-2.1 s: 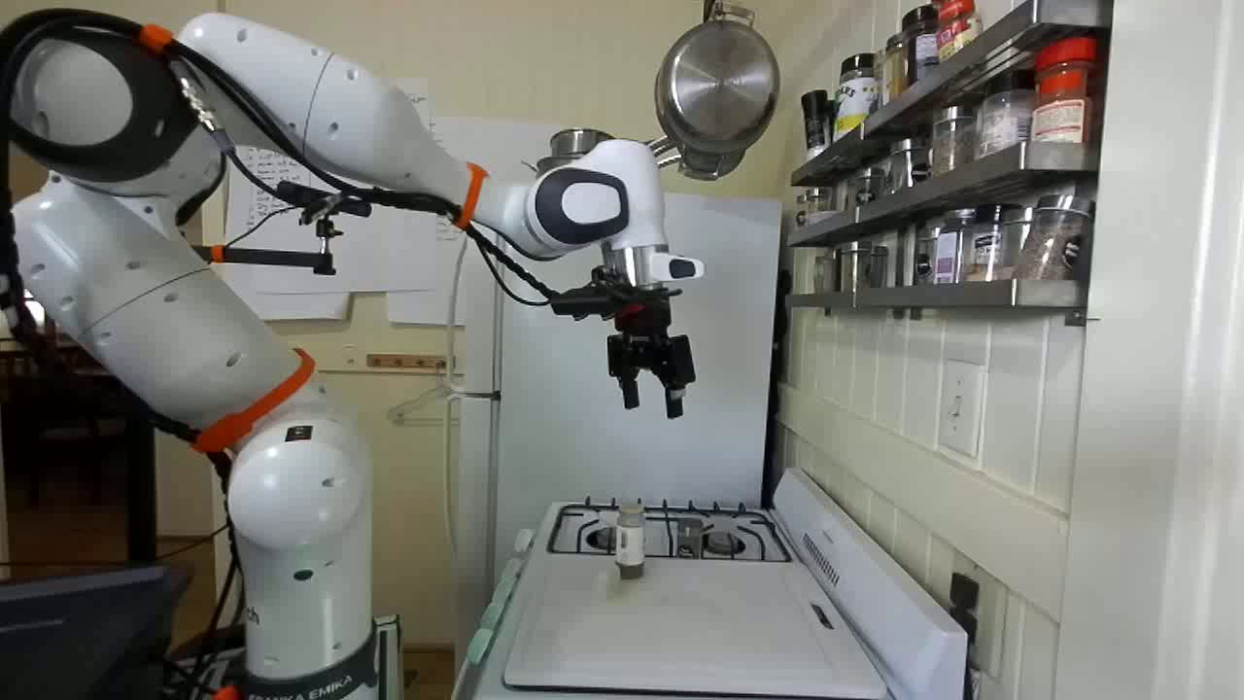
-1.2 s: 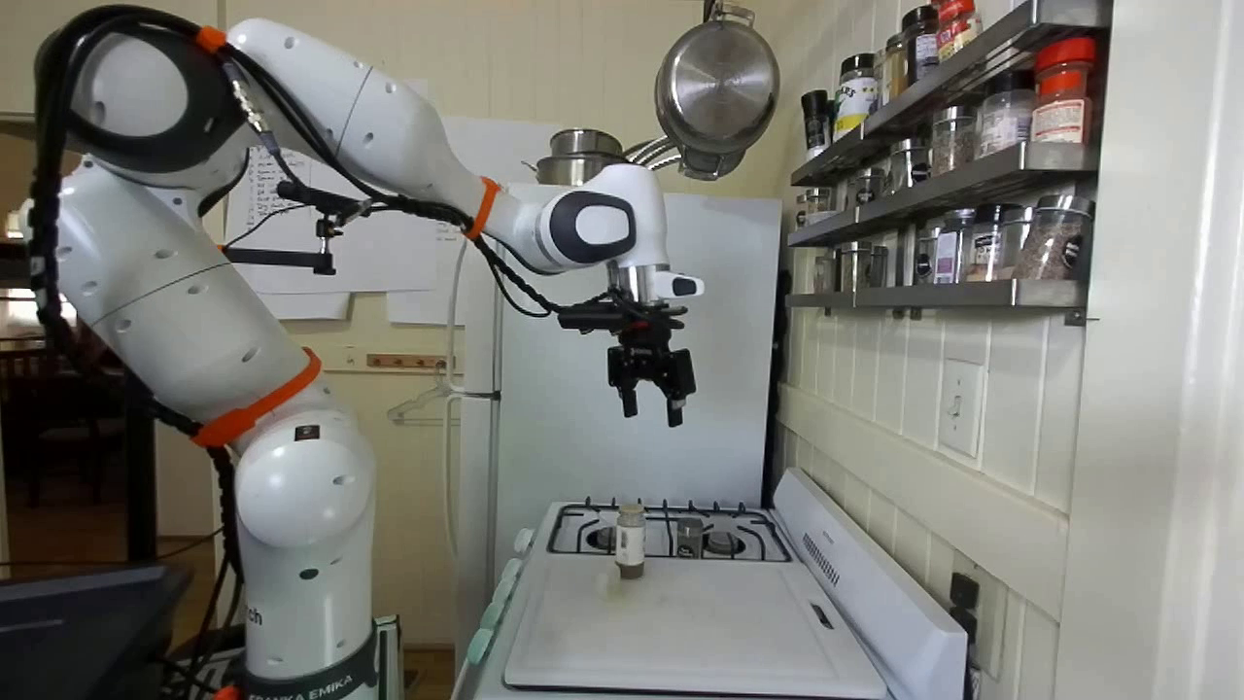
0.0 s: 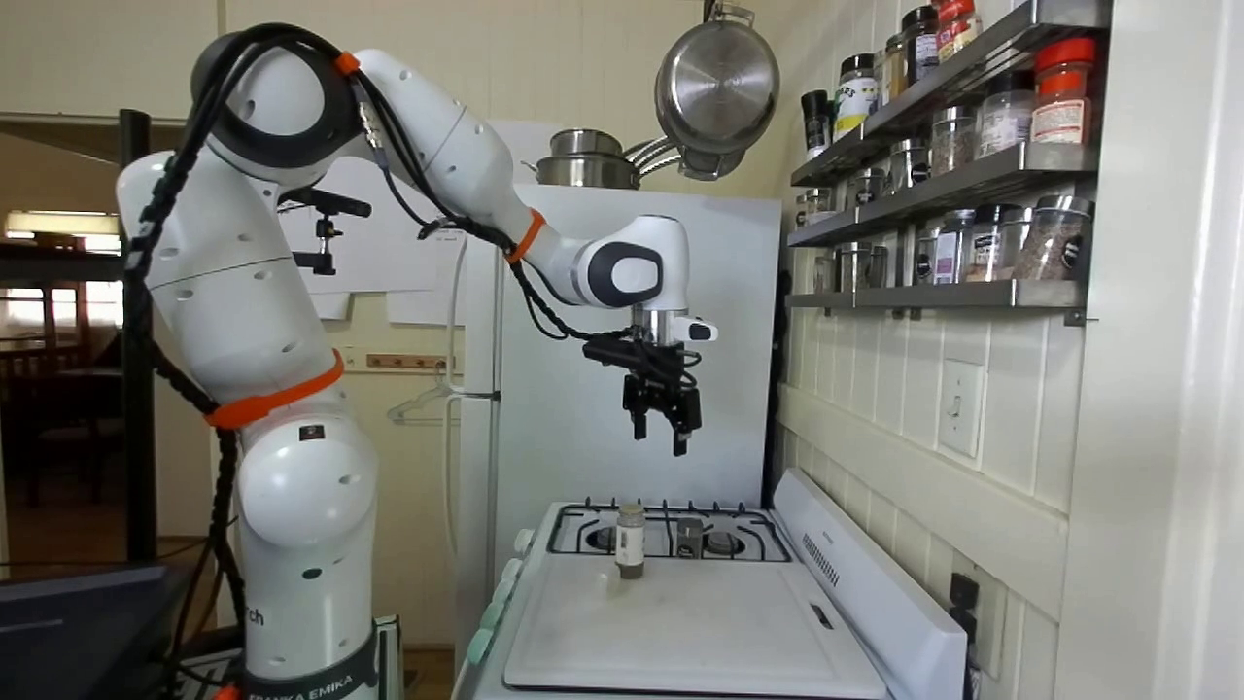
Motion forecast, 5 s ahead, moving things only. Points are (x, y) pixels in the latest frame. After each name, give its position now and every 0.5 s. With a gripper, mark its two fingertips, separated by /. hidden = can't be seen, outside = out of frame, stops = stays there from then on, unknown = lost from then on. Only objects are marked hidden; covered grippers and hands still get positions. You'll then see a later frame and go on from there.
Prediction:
spice jar with white label: (630, 541) (630, 541) (630, 541) (630, 541) (630, 541) (630, 541) (630, 541) (630, 541) (634, 542) (634, 542) (656, 545)
gripper: (680, 455)/(642, 441) (659, 458)/(628, 444) (661, 475)/(636, 458) (650, 487)/(630, 464) (633, 507)/(615, 482) (628, 519)/(610, 494) (635, 522)/(615, 503) (640, 520)/(617, 501) (637, 518)/(624, 508) stops

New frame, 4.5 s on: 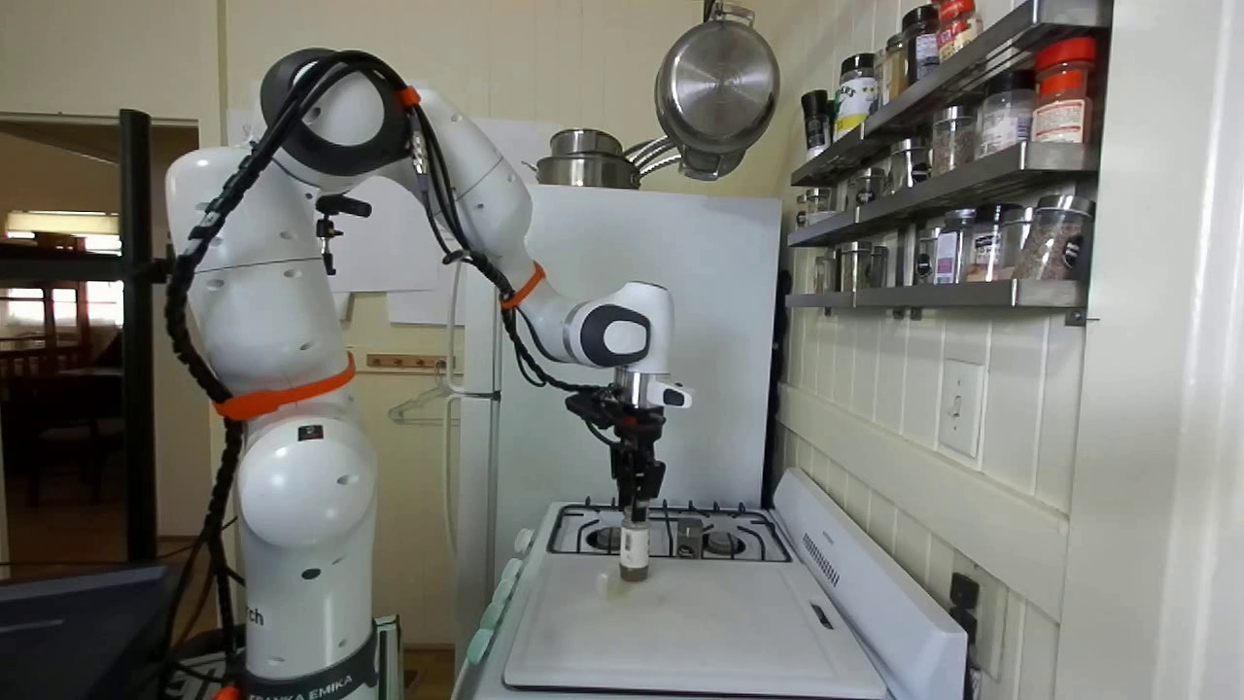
spice jar with white label: (634, 542) (658, 546) (682, 549) (710, 556) (721, 548) (714, 566) stops
gripper: (638, 521)/(625, 512) (645, 523)/(633, 513) (682, 526)/(670, 515) (711, 533)/(698, 520) (721, 528)/(707, 515) (716, 542)/(701, 527) (714, 539)/(684, 512) (687, 523)/(655, 498) (666, 515)/(636, 490) (651, 519)/(623, 493) (637, 534)/(622, 500)

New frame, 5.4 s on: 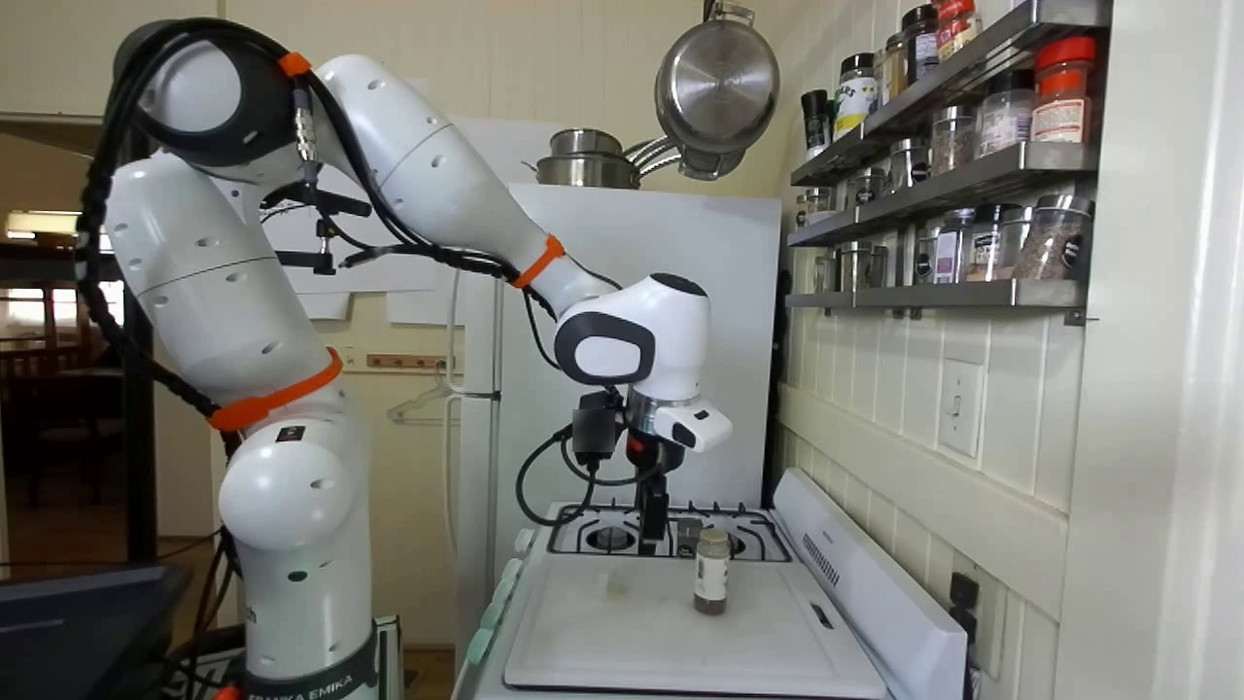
gripper: (645, 553)/(640, 510) (650, 555)/(647, 511) (671, 564)/(681, 514) (701, 563)/(716, 513) (714, 574)/(732, 527) (729, 589)/(747, 545) (725, 594)/(745, 553) (723, 595)/(742, 555) (715, 590)/(732, 552) (709, 586)/(724, 553) (713, 580)/(720, 564)

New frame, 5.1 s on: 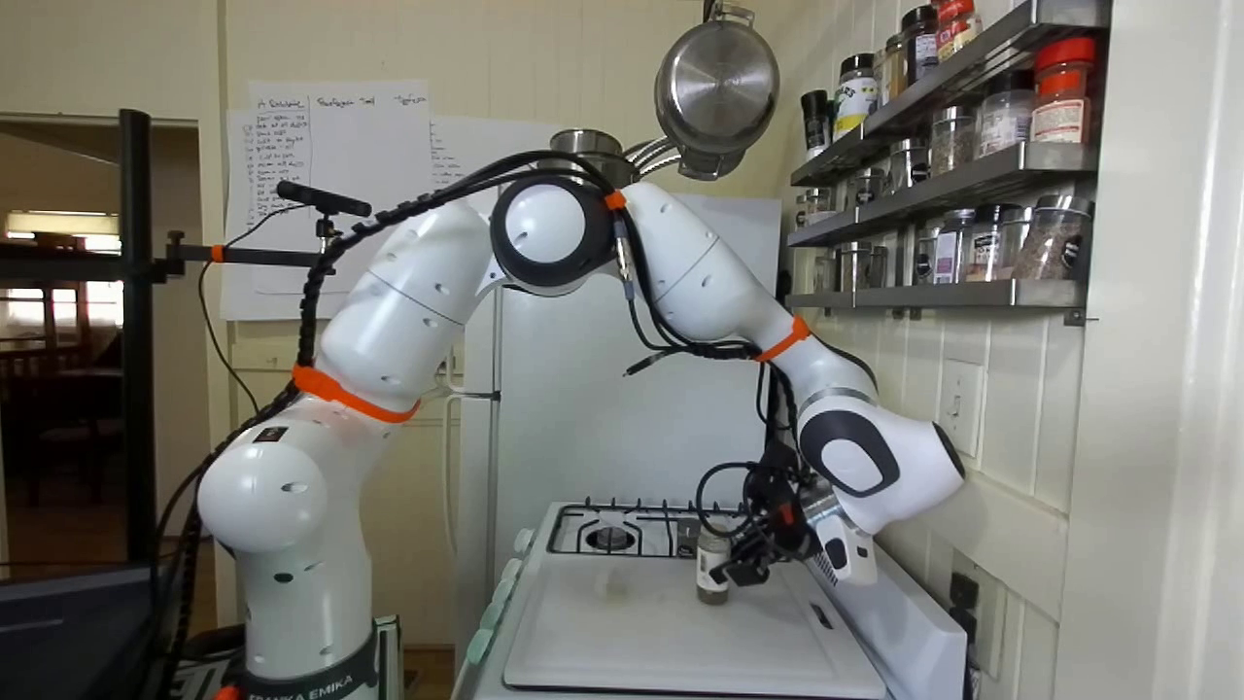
spice jar with white label: (713, 562) (716, 559) (731, 558) (748, 558) (759, 551) (769, 541) (769, 520) (771, 504) (774, 492) (774, 481) (775, 470)
gripper: (713, 580)/(720, 565) (715, 578)/(721, 563) (737, 567)/(738, 555) (759, 568)/(755, 556) (772, 556)/(766, 545) (779, 541)/(772, 532) (777, 517)/(769, 511) (781, 501)/(772, 496) (783, 486)/(774, 483) (782, 474)/(773, 471) (783, 465)/(774, 463)

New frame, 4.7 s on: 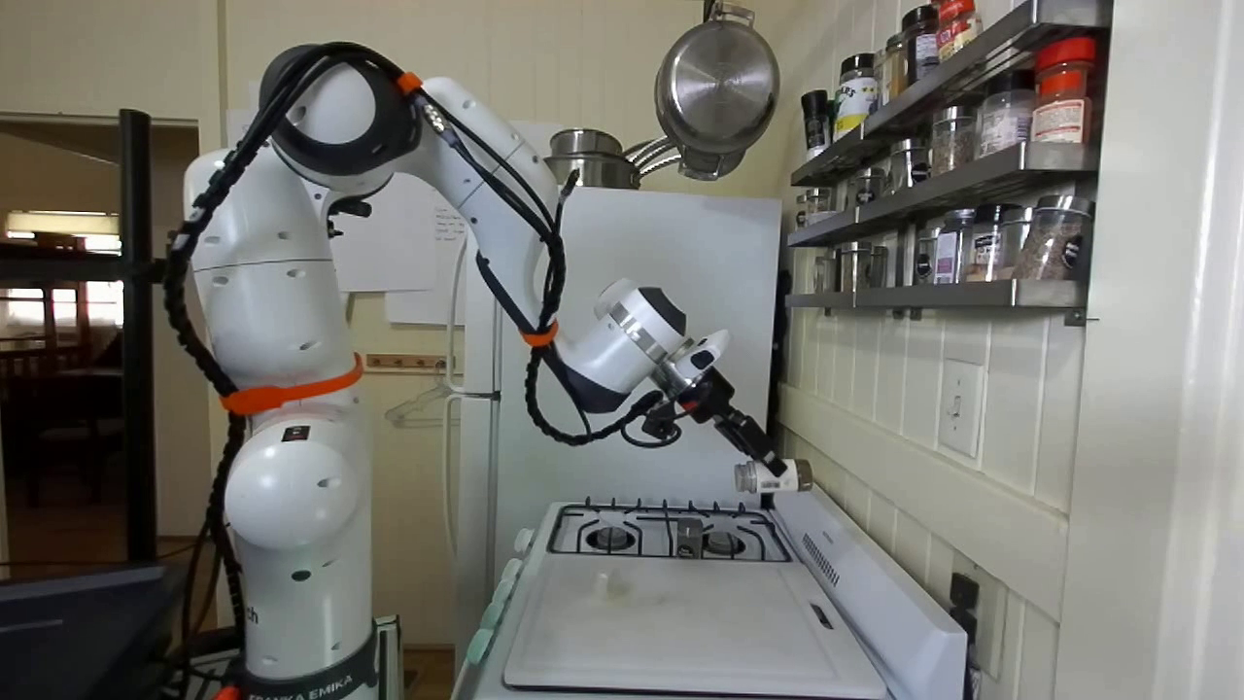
spice jar with white label: (774, 476) (775, 464) (779, 451) (779, 447) (780, 439) (781, 430) (781, 428) (781, 428) (781, 427) (783, 420) (783, 417)
gripper: (781, 471)/(772, 468) (784, 457)/(775, 455) (785, 446)/(776, 444) (785, 441)/(776, 440) (785, 431)/(775, 430) (787, 421)/(777, 420) (786, 418)/(778, 417) (785, 420)/(777, 419) (785, 419)/(776, 418) (787, 412)/(779, 412) (785, 408)/(778, 408)

